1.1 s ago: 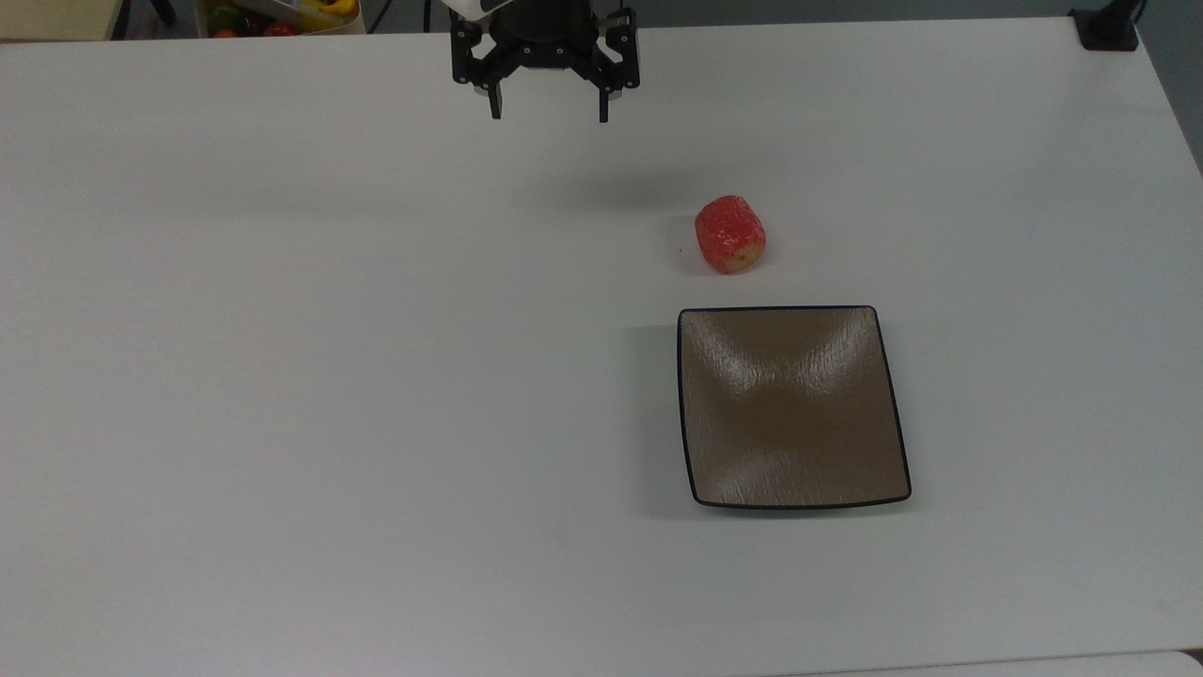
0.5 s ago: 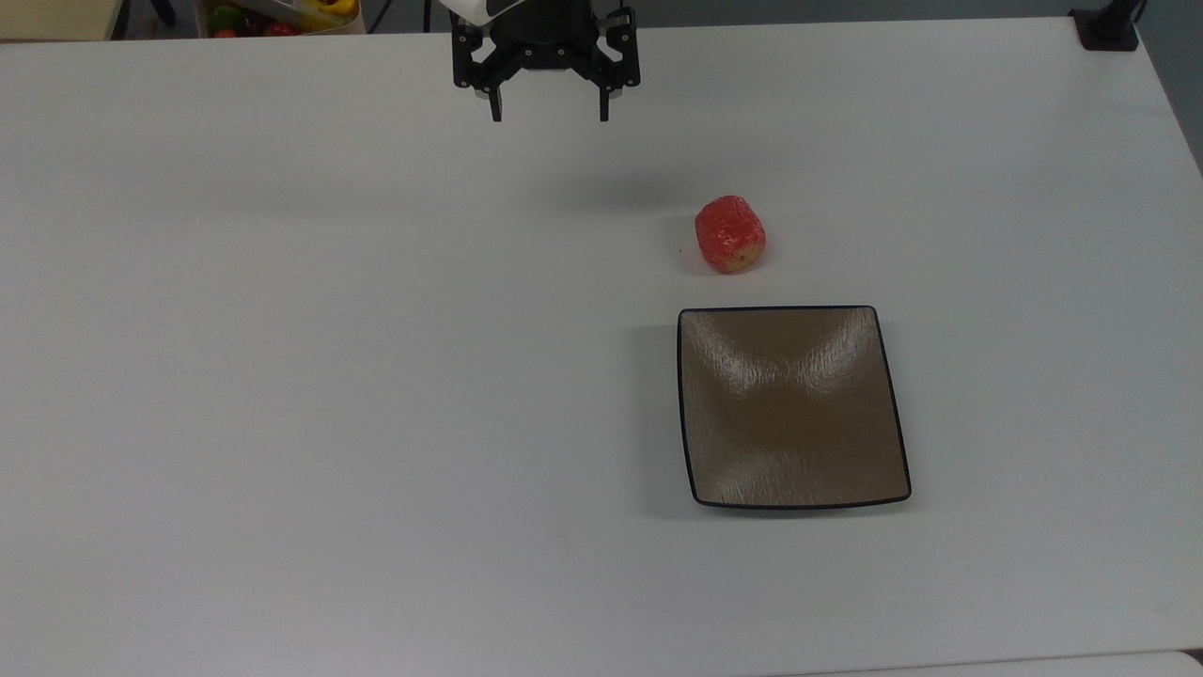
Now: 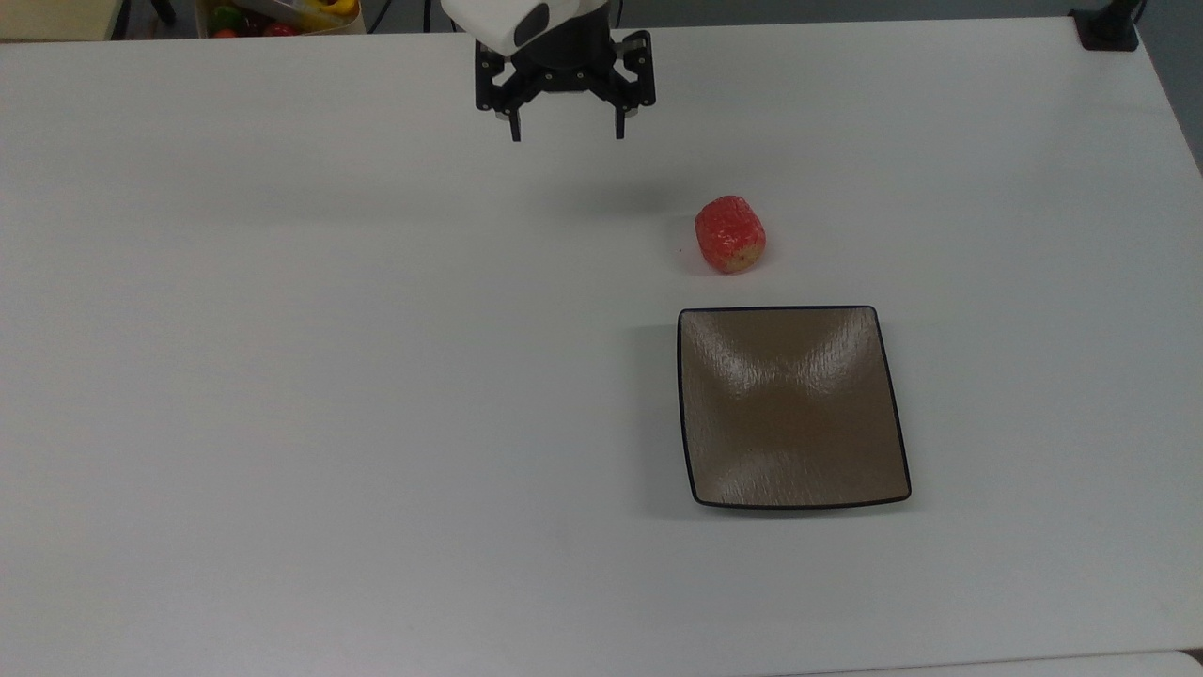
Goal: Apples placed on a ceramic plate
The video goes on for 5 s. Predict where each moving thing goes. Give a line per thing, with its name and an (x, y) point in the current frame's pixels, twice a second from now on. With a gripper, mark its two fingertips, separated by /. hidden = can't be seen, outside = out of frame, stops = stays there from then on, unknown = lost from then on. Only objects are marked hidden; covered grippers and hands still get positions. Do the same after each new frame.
red apple: (731, 235) (731, 235) (731, 235) (731, 237) (755, 241) (774, 287) (790, 390) (790, 374) (815, 393) (801, 386) (784, 378)
gripper: (517, 134)/(616, 133) (619, 159)/(708, 146) (682, 215)/(761, 201) (694, 226)/(759, 214) (721, 236)/(777, 227) (752, 278)/(815, 269) (721, 344)/(803, 337) (718, 342)/(807, 337) (689, 250)/(783, 254) (601, 120)/(702, 123) (531, 103)/(634, 114)

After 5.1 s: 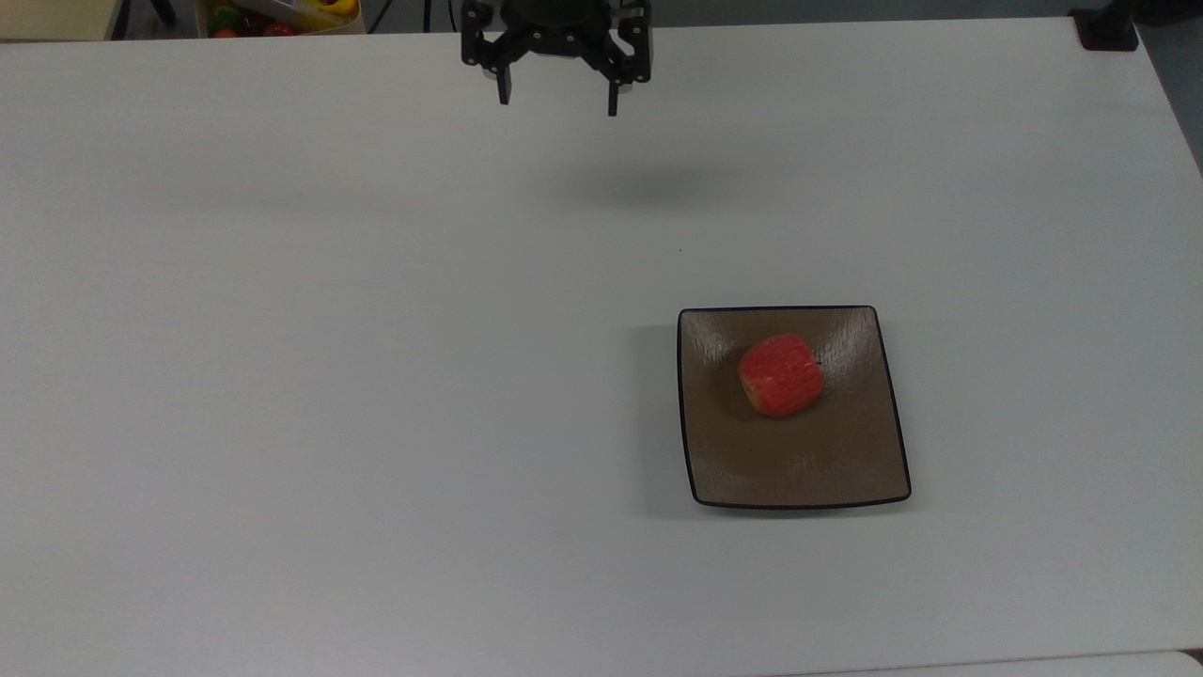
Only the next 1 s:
gripper: (508, 99)/(611, 112) (489, 110)/(590, 125) (488, 108)/(589, 123)

